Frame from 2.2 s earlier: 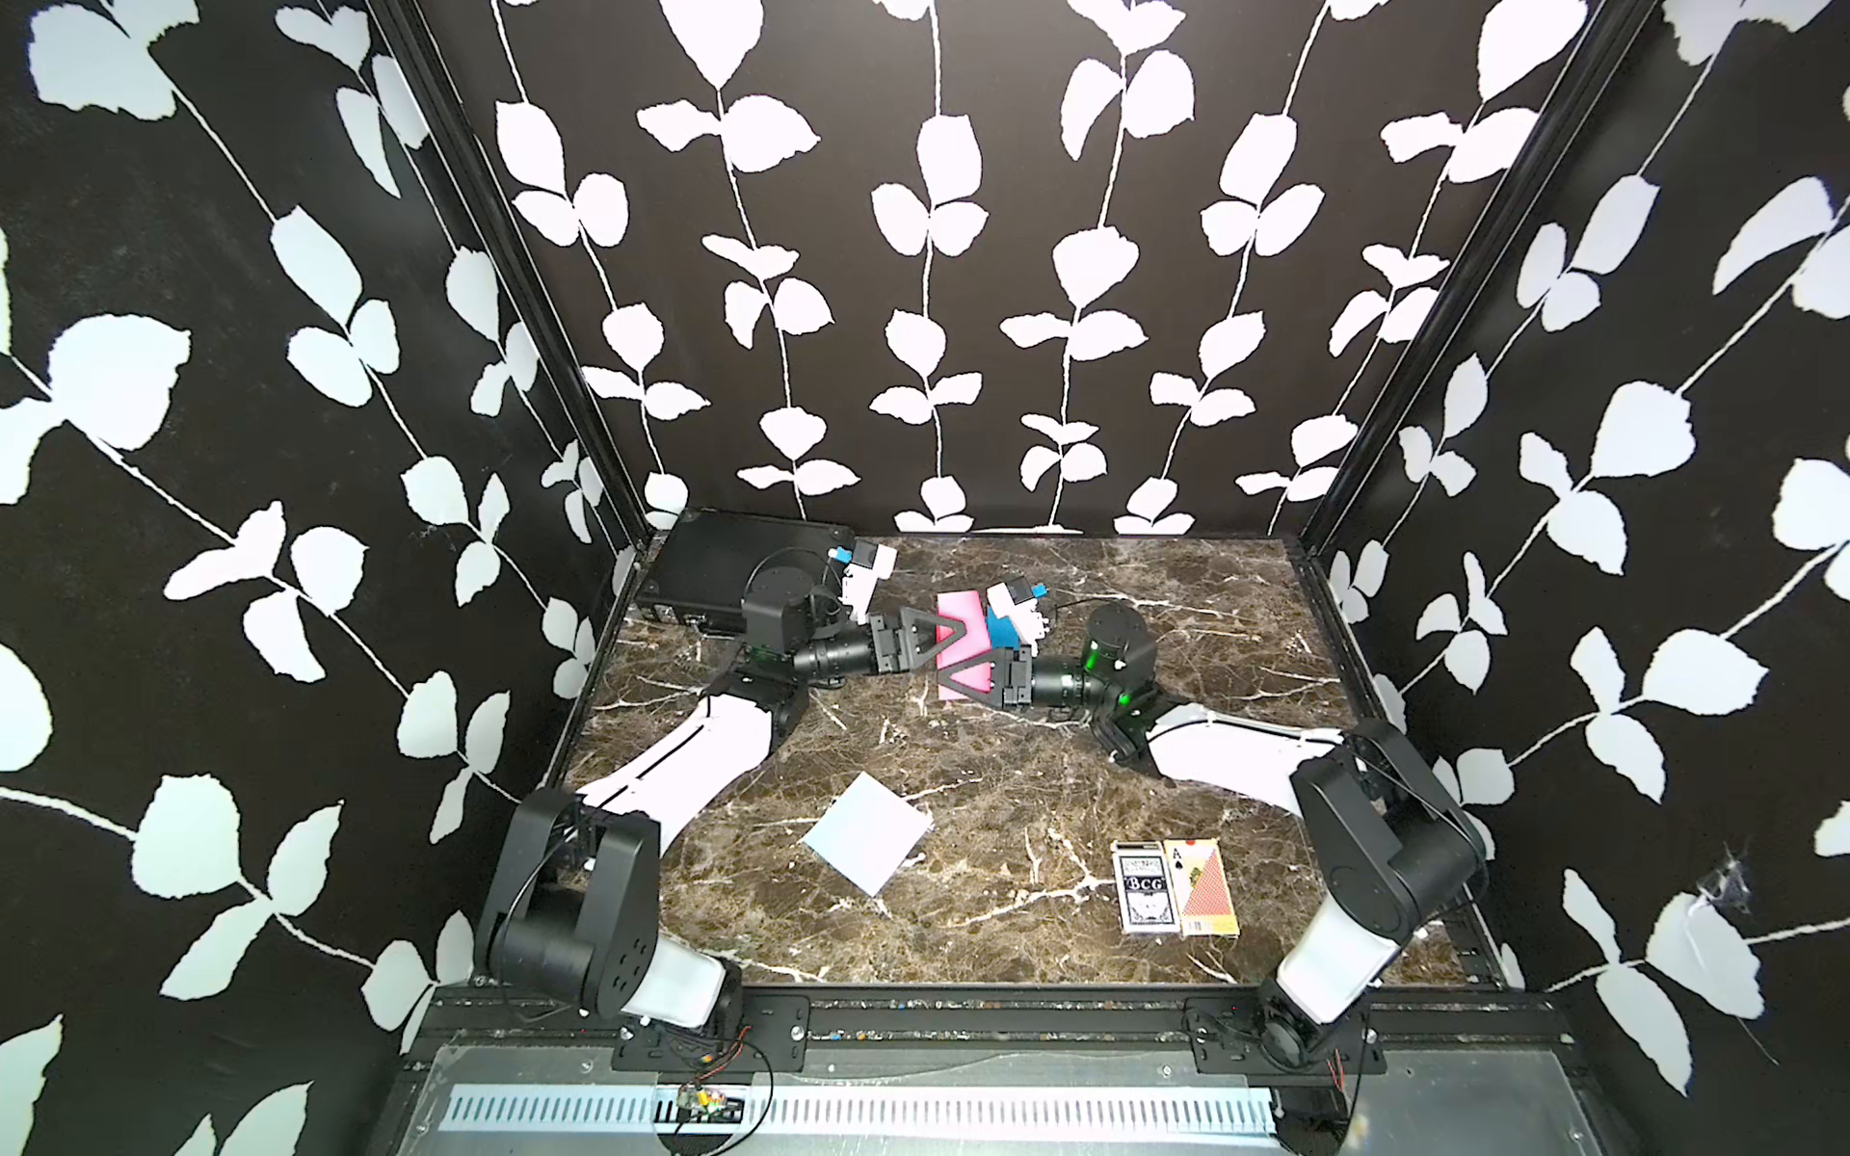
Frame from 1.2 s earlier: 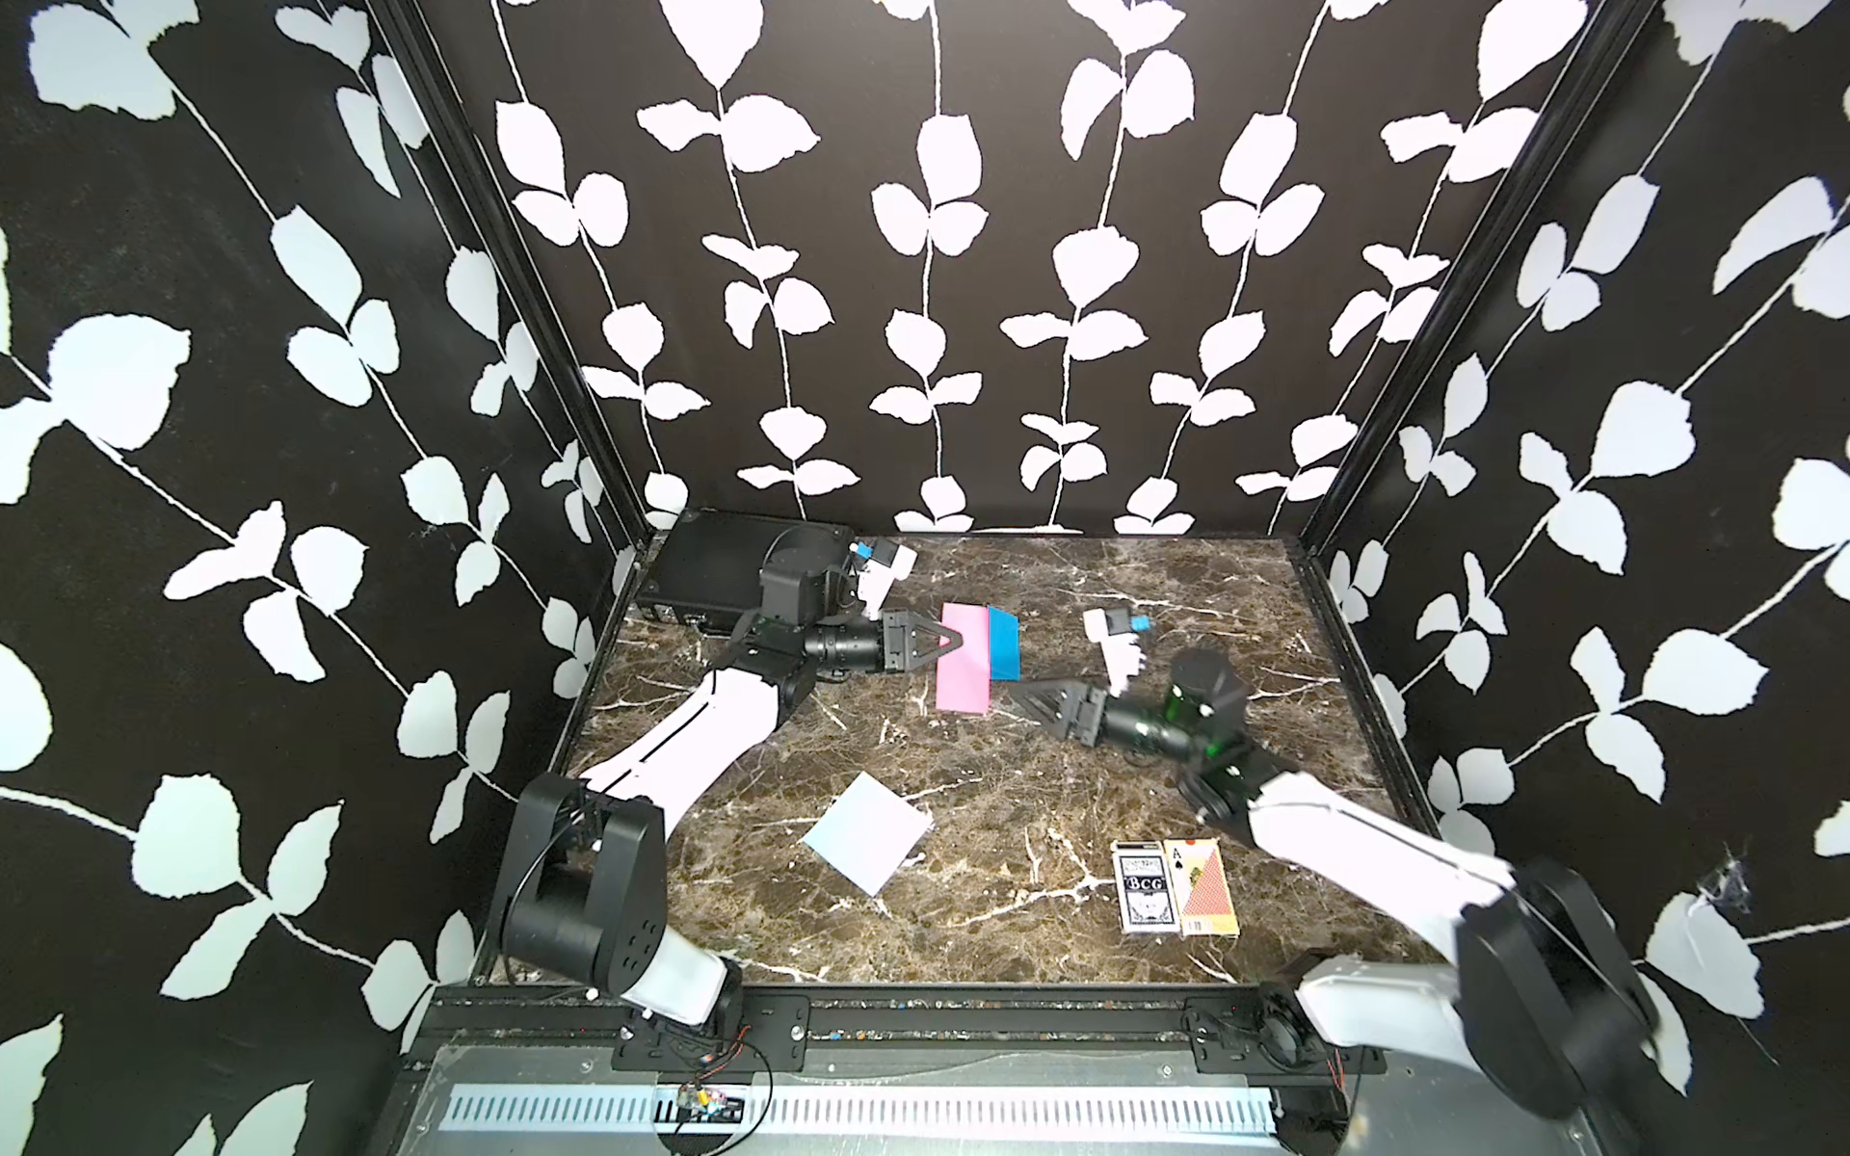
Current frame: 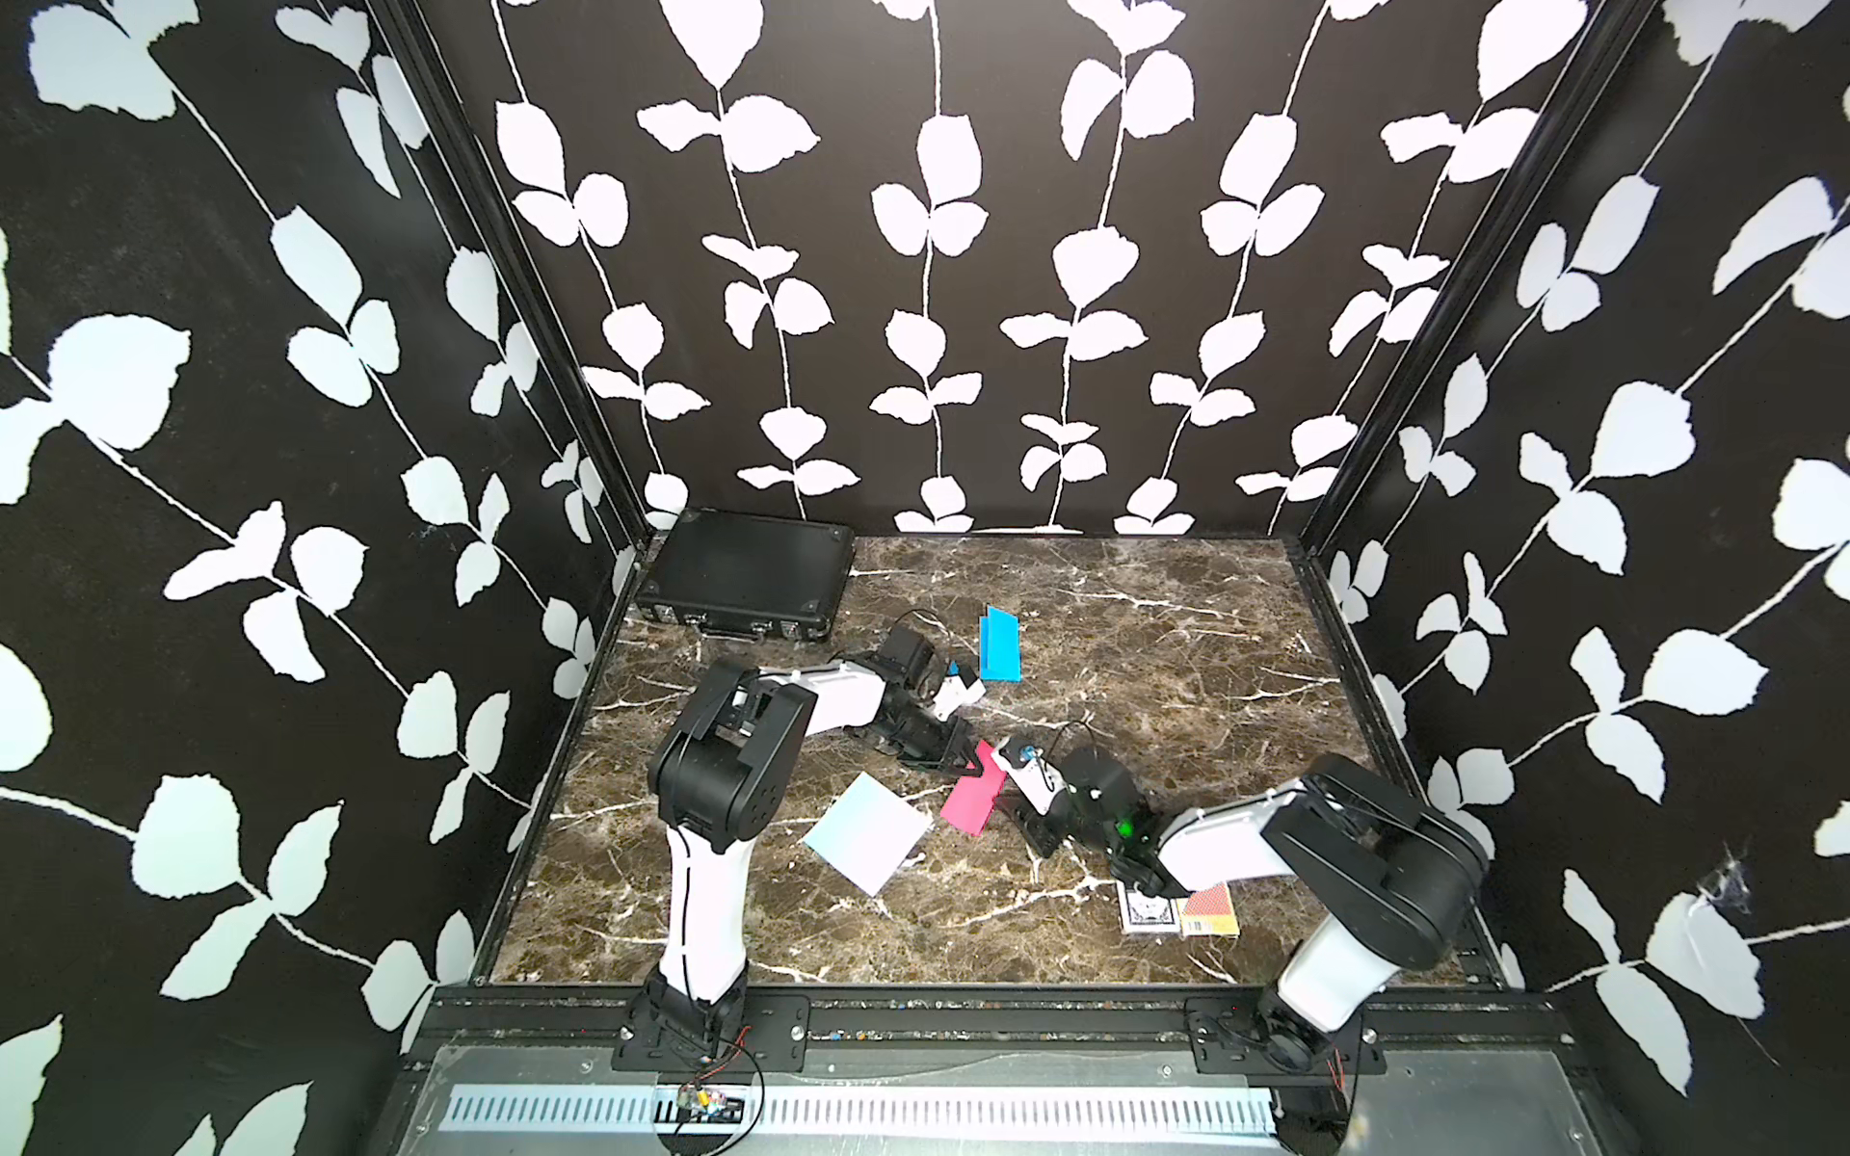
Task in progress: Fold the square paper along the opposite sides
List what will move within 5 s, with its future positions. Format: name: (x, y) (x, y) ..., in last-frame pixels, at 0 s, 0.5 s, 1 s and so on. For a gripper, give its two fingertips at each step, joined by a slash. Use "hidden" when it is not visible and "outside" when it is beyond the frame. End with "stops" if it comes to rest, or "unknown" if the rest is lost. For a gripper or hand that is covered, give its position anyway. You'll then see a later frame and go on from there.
robot's right gripper: (995, 802)/(1012, 781) (975, 780)/(981, 772) (976, 786)/(981, 779) (985, 803)/(991, 796) (982, 796)/(986, 791) (970, 803)/(973, 799) (974, 815)/(977, 811) (975, 828)/(979, 822) (975, 847)/(980, 840) (994, 795)/(997, 792) (981, 760)/(982, 759)

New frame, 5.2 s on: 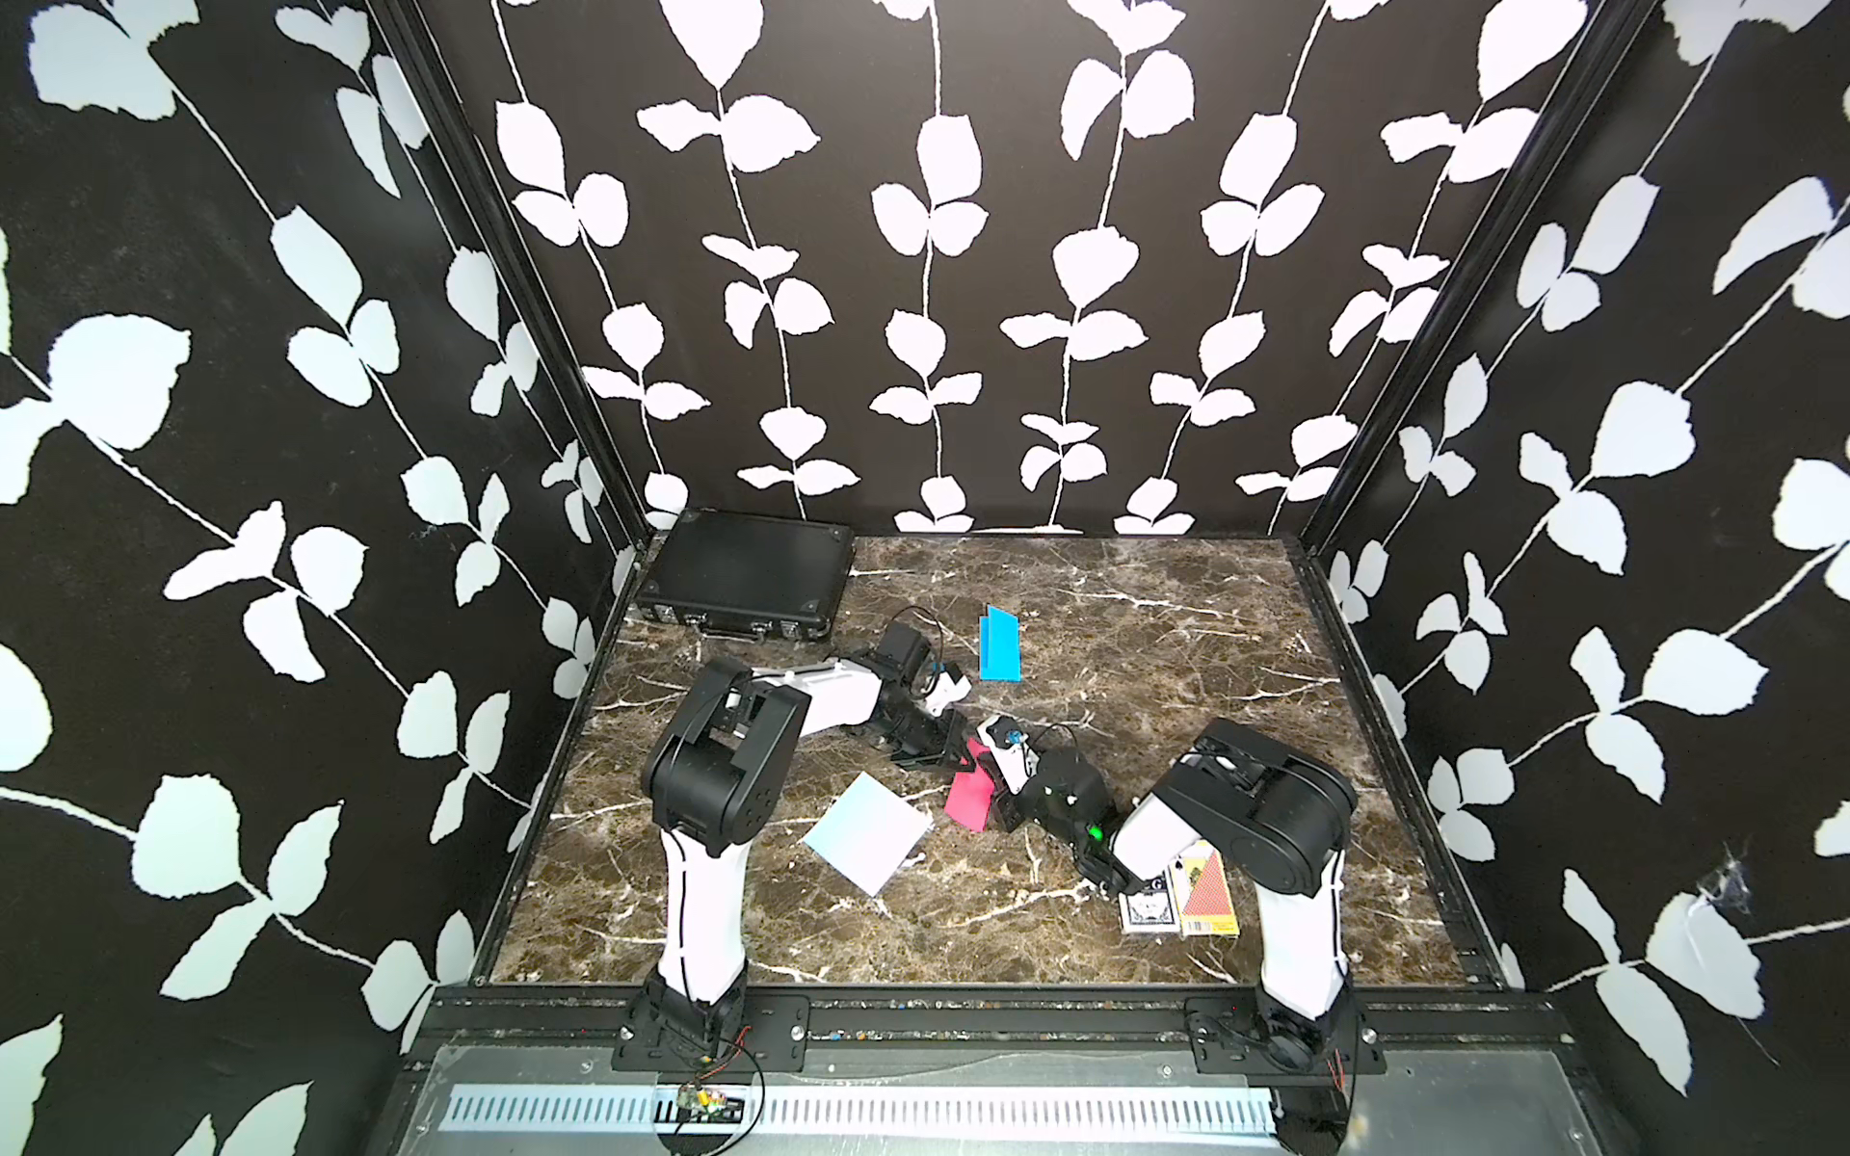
robot's right gripper: (981, 759)/(983, 758) (991, 757)/(991, 756) (1005, 754)/(1006, 754) (1019, 752)/(1020, 752) (986, 758)/(987, 757) (977, 758)/(978, 758) (998, 762)/(999, 762) (973, 774)/(976, 772) (995, 794)/(998, 791) (982, 794)/(986, 789) (968, 785)/(971, 781)

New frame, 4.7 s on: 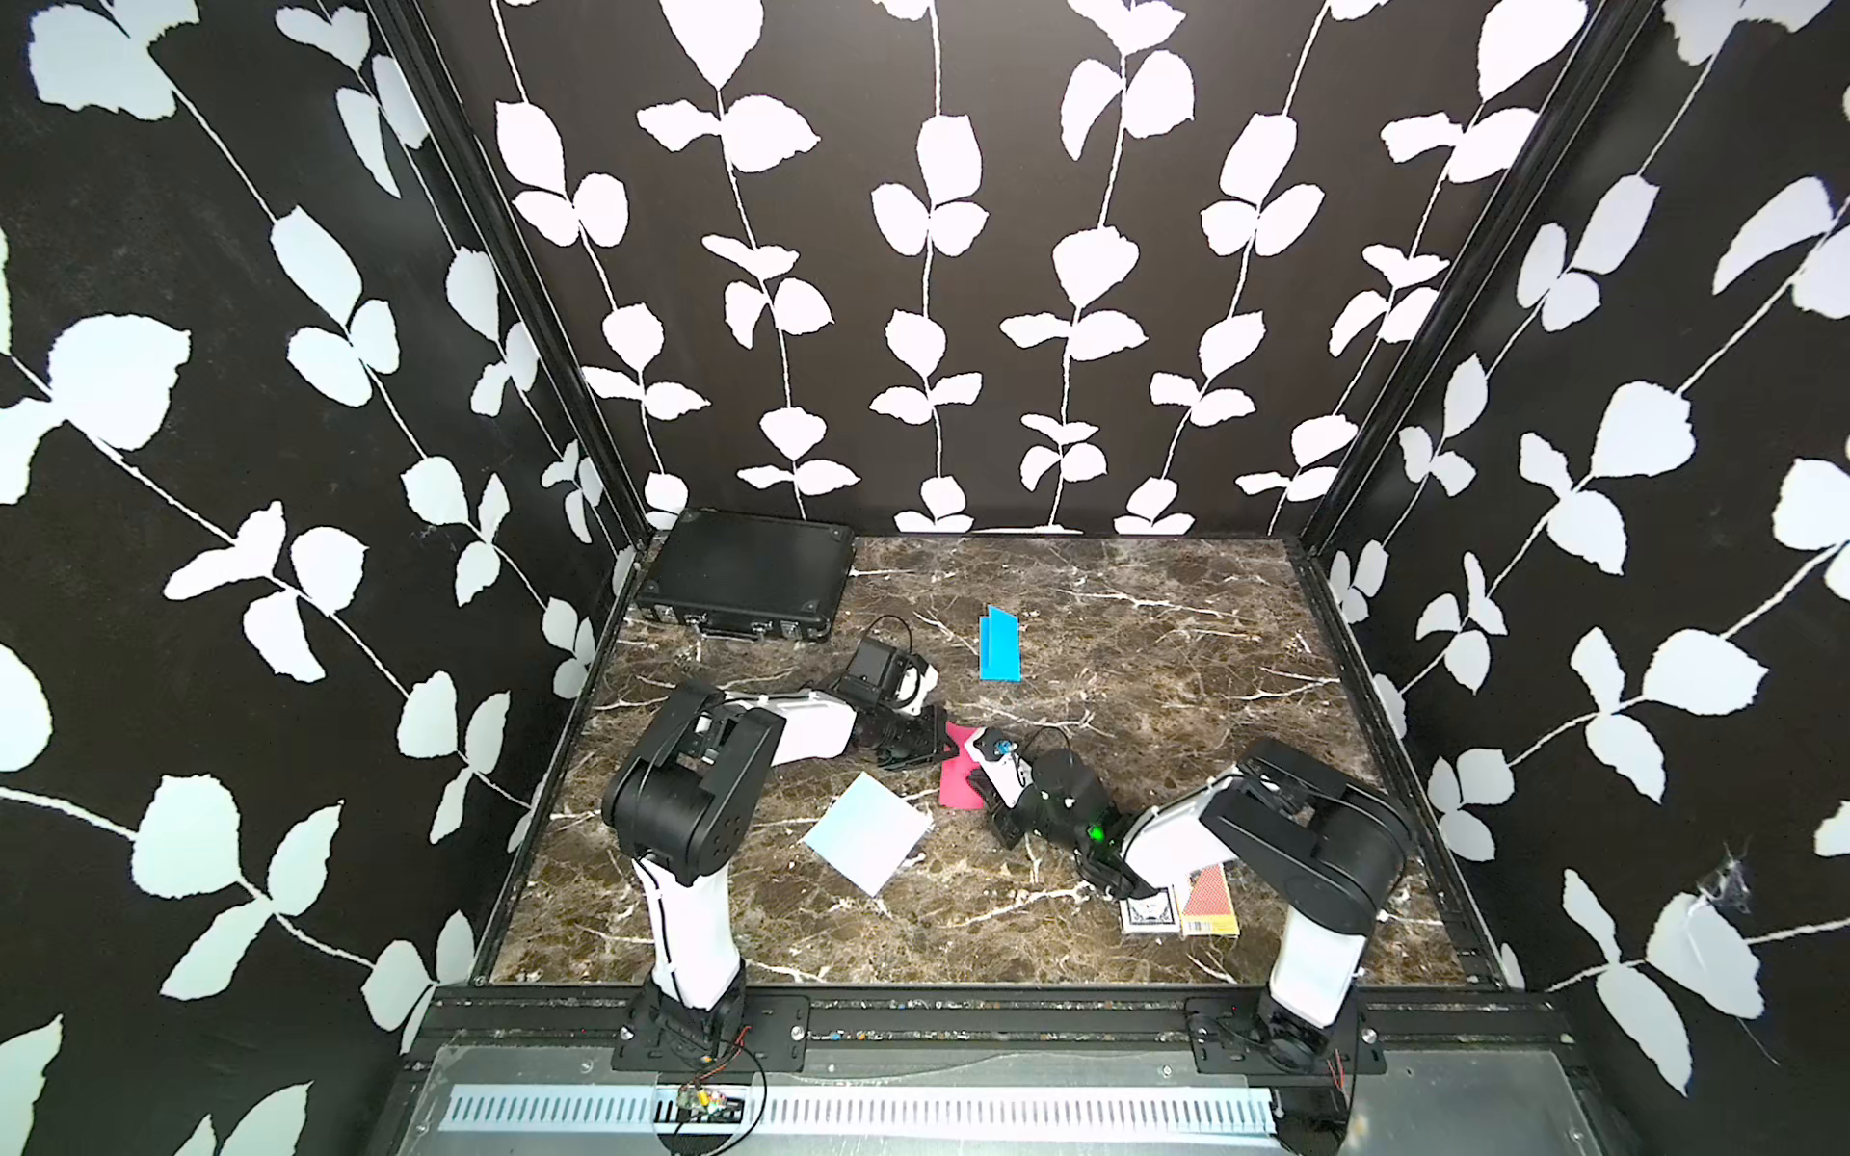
pink paper: (960, 769) (960, 769) (955, 769) (947, 759) (950, 766) (967, 789) (971, 797) stops
robot's left gripper: (955, 753)/(957, 752) (951, 752)/(954, 751) (946, 752)/(949, 751) (940, 745)/(942, 744) (958, 763)/(960, 762) (967, 781)/(970, 780) stops

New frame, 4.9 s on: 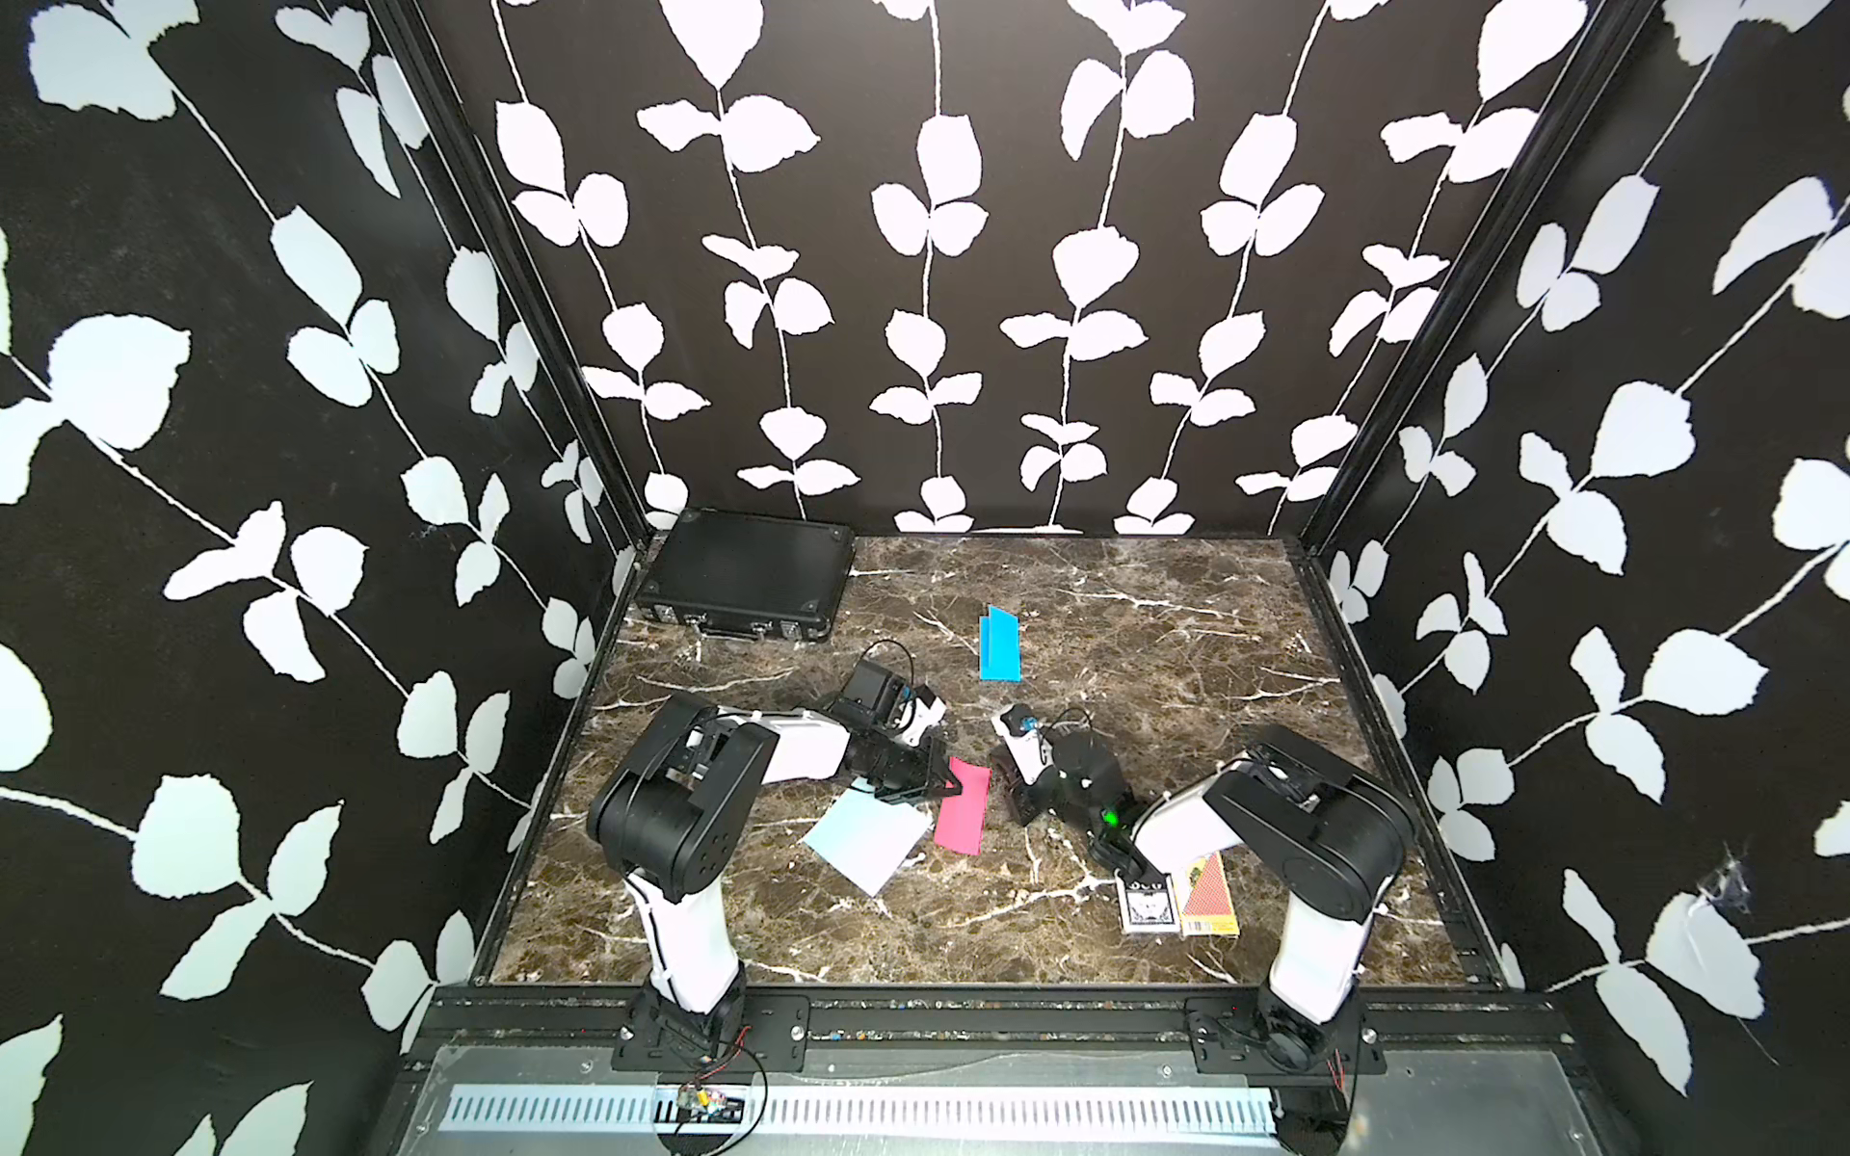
pink paper: (963, 806) (963, 806) (963, 806) (963, 809) (961, 811) (960, 812) (980, 777) (1014, 715) (1020, 688) (1020, 683) (1027, 669)
robot's left gripper: (959, 792)/(962, 791) (959, 791)/(962, 791) (959, 791)/(961, 790) (957, 794)/(960, 794) (956, 798)/(959, 797) (958, 795)/(961, 795) (976, 762)/(978, 761) (1011, 697)/(1013, 696) (1015, 671)/(1017, 670) stops
robot's right gripper: (989, 758)/(993, 756) (967, 773)/(969, 771) (979, 765)/(982, 763) (991, 758)/(993, 757) (1000, 754)/(1002, 753) (1010, 741)/(1013, 739) (1024, 740)/(1028, 738) (1054, 741)/(1066, 741) (1051, 712)/(1061, 724) (1039, 711)/(1044, 716) (1043, 718)/(1043, 718)

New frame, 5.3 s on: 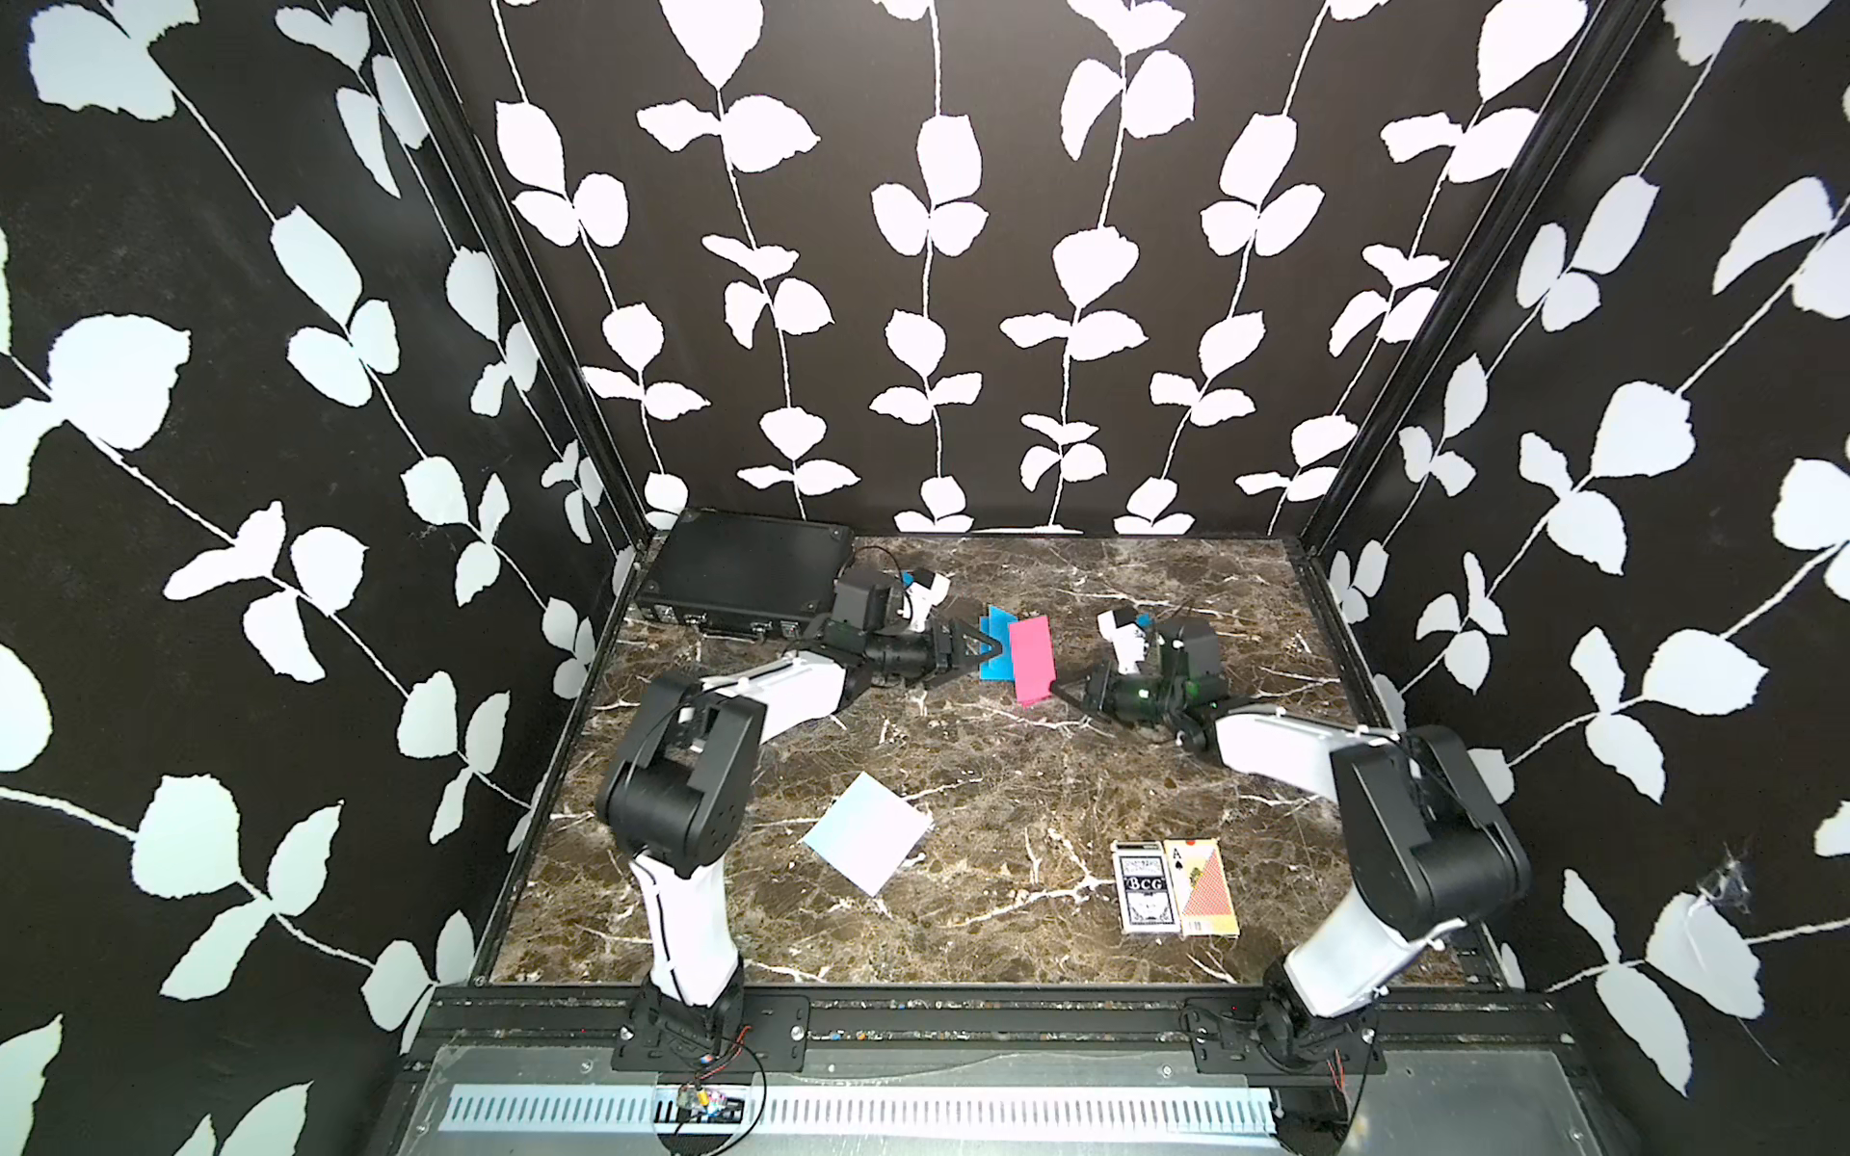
pale blue paper: (867, 832) (867, 832) (867, 832) (867, 832) (867, 832) (867, 832) (865, 830) (881, 826) (922, 824) stops
robot's left gripper: (978, 663)/(1002, 649) (965, 681)/(989, 668) (965, 678)/(989, 666) (965, 678)/(989, 666) (965, 677)/(988, 665) (952, 673)/(976, 662) (802, 758)/(835, 738) (792, 791)/(825, 769) (807, 782)/(837, 761) (823, 783)/(853, 763) (863, 819)/(898, 800)
robot's right gripper: (1053, 686)/(1053, 687) (1060, 680)/(1061, 680) (1073, 677)/(1074, 678) (1080, 674)/(1080, 674) (1079, 667)/(1088, 671) (1082, 666)/(1102, 670) (878, 813)/(902, 778) (907, 784)/(933, 752) (962, 796)/(994, 774) (946, 803)/(973, 775) (966, 789)/(989, 780)

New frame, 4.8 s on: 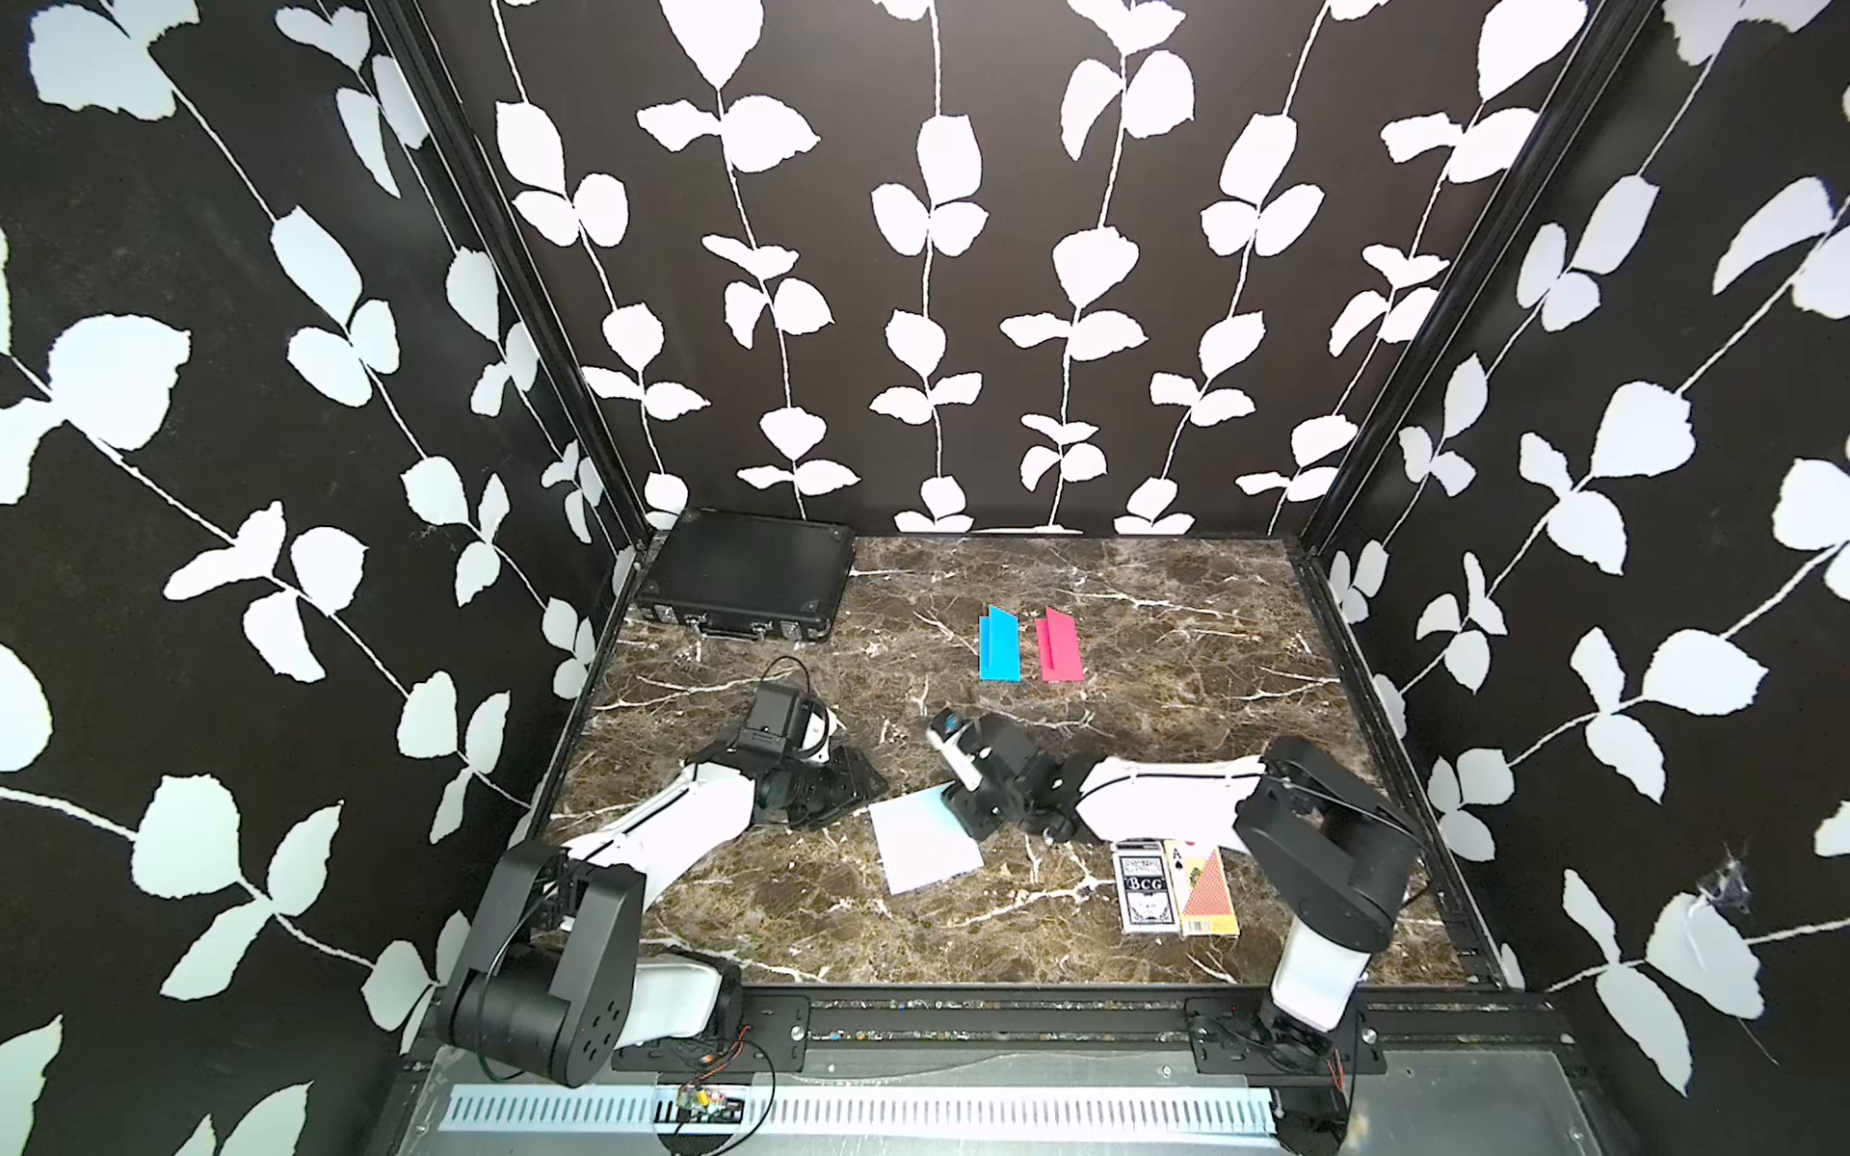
pale blue paper: (928, 835) (932, 835) (928, 829) (925, 824) (936, 777) (945, 744) (950, 728) (955, 700) (948, 687) (934, 675) (922, 668)
robot's left gripper: (855, 805)/(886, 787) (873, 839)/(909, 819) (883, 828)/(924, 806) (892, 820)/(914, 809) (909, 788)/(917, 784) (932, 726)/(938, 723) (913, 712)/(929, 704) (886, 694)/(914, 675) (895, 673)/(916, 656) stops
robot's right gripper: (947, 797)/(973, 775) (961, 819)/(982, 814) (945, 826)/(964, 821) (936, 825)/(955, 819) (952, 769)/(972, 768) (960, 710)/(969, 722) (962, 711)/(962, 712) (970, 668)/(970, 668) (961, 656)/(961, 656) stops

